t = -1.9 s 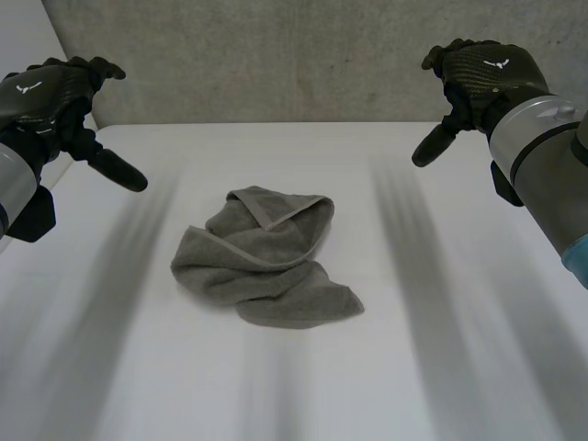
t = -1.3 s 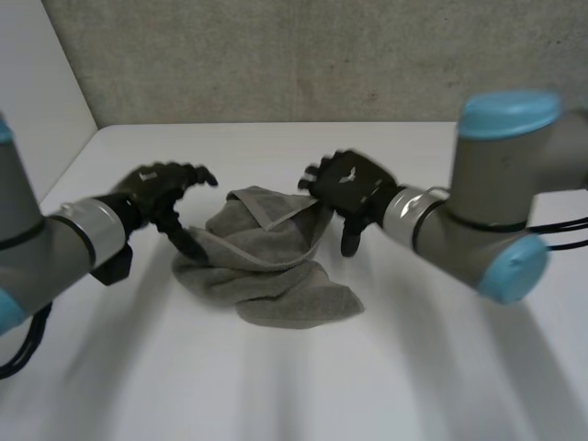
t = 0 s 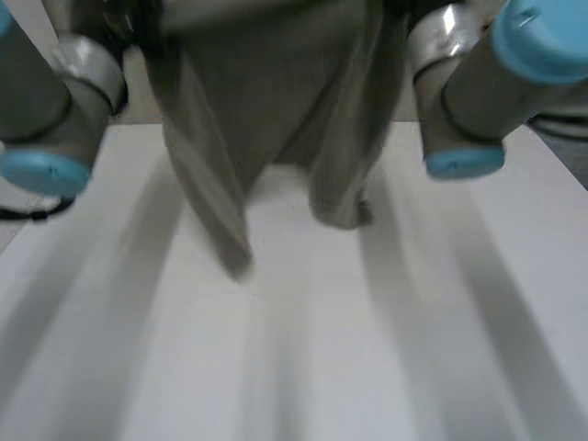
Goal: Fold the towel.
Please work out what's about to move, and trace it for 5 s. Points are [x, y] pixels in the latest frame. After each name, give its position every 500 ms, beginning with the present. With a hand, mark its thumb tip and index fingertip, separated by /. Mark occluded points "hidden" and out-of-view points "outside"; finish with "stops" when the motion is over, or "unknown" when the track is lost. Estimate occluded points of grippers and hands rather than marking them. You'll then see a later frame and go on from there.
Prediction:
grey towel: [276, 103] [276, 191] [280, 226] [269, 229] [261, 232] [259, 234] stops
left hand: [165, 48]/[167, 26] [154, 182]/[155, 154] [153, 266]/[158, 237] [136, 238]/[137, 206] [126, 217]/[125, 184] [128, 207]/[126, 176] [127, 206]/[124, 175] [128, 213]/[124, 182] [129, 215]/[125, 184] [128, 216]/[124, 185] [126, 218]/[122, 188]
right hand: [390, 14]/[382, 0] [334, 175]/[306, 136] [347, 272]/[324, 241] [341, 276]/[330, 244] [338, 283]/[333, 250] [340, 294]/[332, 258] [346, 316]/[334, 274] [356, 321]/[343, 275] [359, 298]/[347, 255] [360, 294]/[348, 255] [363, 306]/[350, 269]

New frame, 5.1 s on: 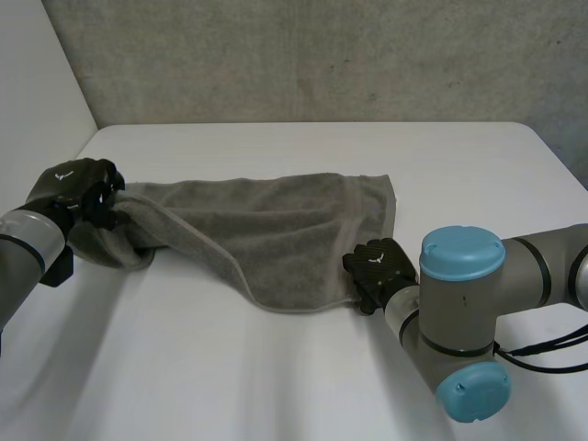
grey towel: [254, 234] [288, 233] [307, 233] [304, 236] [304, 233] [306, 219] [307, 205] [274, 51] [273, 194] [287, 233] [294, 240]
left hand: [126, 219]/[122, 188] [156, 273]/[162, 210] [168, 291]/[179, 209] [159, 267]/[168, 192] [170, 268]/[178, 225] [158, 215]/[163, 182] [146, 161]/[148, 139] outside [133, 197]/[131, 180] [105, 185]/[99, 168] [151, 217]/[153, 191]
right hand: [363, 309]/[350, 272] [454, 269]/[448, 238] [508, 249]/[506, 221] [506, 259]/[502, 229] [500, 245]/[497, 216] [481, 180]/[472, 149] [461, 114]/[448, 83] outside [423, 195]/[405, 165] [480, 171]/[469, 149] [445, 196]/[432, 172]

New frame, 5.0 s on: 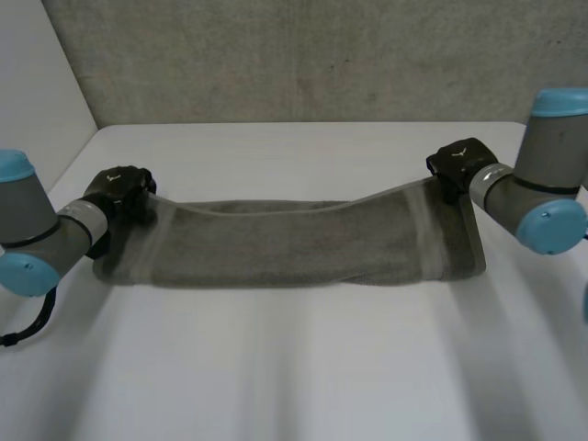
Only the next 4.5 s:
grey towel: [294, 241] [294, 235] [290, 236] [290, 236] [347, 240] [380, 244] [363, 246] [346, 248] [318, 248] [300, 249]
left hand: [151, 218]/[153, 192] [156, 211]/[156, 181] [165, 221]/[165, 154] [159, 232]/[158, 156] [157, 239]/[157, 160] [159, 243]/[159, 163] [163, 245]/[164, 165] [166, 247]/[168, 166] [173, 236]/[173, 152] [230, 236]/[227, 152]
right hand: [446, 196]/[432, 172] [441, 196]/[429, 167] [439, 217]/[426, 160] [449, 253]/[434, 204] [528, 234]/[516, 195] [555, 214]/[546, 181] [499, 224]/[488, 189] [442, 233]/[430, 198] [327, 262]/[312, 235] [291, 263]/[277, 213]

